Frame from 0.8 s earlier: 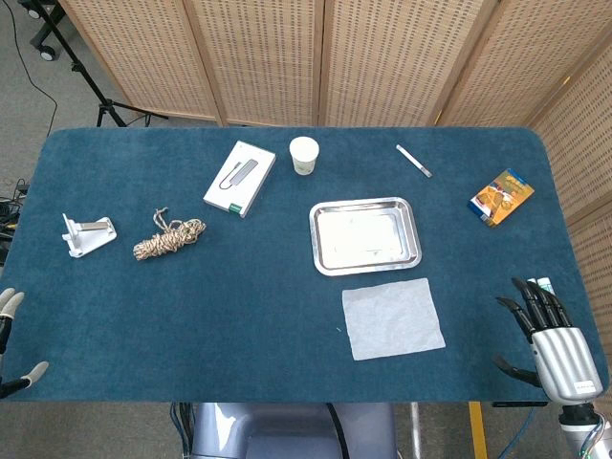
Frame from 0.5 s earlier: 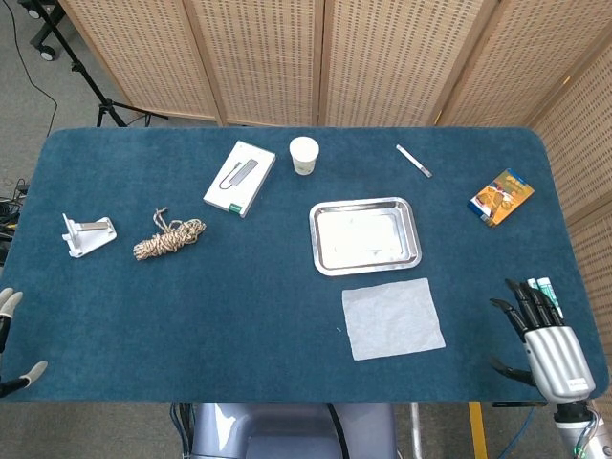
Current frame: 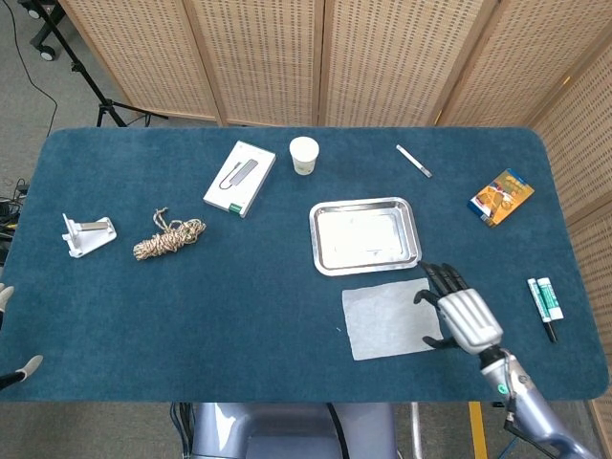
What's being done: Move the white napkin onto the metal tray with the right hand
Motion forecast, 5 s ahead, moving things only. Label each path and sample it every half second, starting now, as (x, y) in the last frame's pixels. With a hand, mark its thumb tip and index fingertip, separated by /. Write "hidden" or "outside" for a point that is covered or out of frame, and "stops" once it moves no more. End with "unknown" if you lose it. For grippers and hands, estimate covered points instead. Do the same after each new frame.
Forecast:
white napkin: (392, 318) (392, 318) (392, 318) (392, 318) (392, 318) (389, 316) (373, 268) (372, 242) (374, 232) stops
left robot hand: (41, 357)/(13, 288) (36, 354)/(6, 285) (32, 353)/(0, 284) (33, 352)/(0, 283) (33, 352)/(0, 283) (32, 351)/(0, 283) (31, 348)/(0, 280) (27, 341)/(0, 275) (24, 338)/(0, 272) (24, 338)/(0, 272) (29, 341)/(0, 274)
right robot hand: (424, 339)/(415, 302) (364, 323)/(358, 303) (348, 309)/(343, 289) (351, 303)/(346, 286) (352, 299)/(347, 285) (349, 295)/(345, 284) (336, 251)/(330, 240) (330, 226)/(324, 215) (328, 218)/(323, 208) (327, 221)/(322, 196) (330, 226)/(317, 198)

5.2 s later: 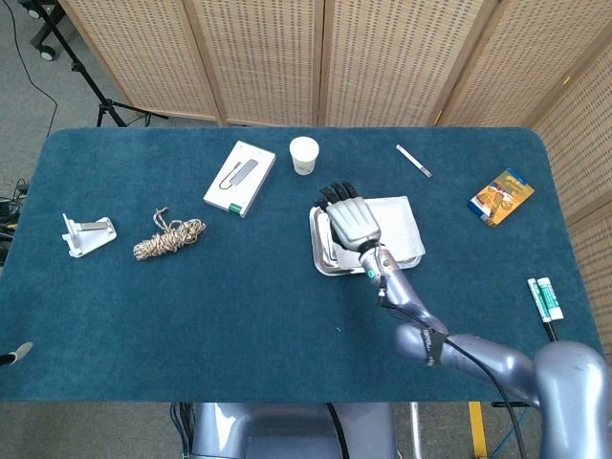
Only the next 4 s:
white napkin: (375, 232) (373, 232) (373, 232) (373, 232) (370, 232) (365, 233) stops
left robot hand: (32, 343)/(0, 274) (35, 346)/(4, 277) (39, 347)/(10, 279) stops
right robot hand: (332, 229)/(315, 205) (387, 249)/(377, 232) (408, 258)/(401, 244) (400, 266)/(396, 254) (385, 267)/(388, 259) (376, 268)/(379, 262) (369, 269)/(372, 259) (369, 270)/(368, 247) (384, 275)/(371, 223)

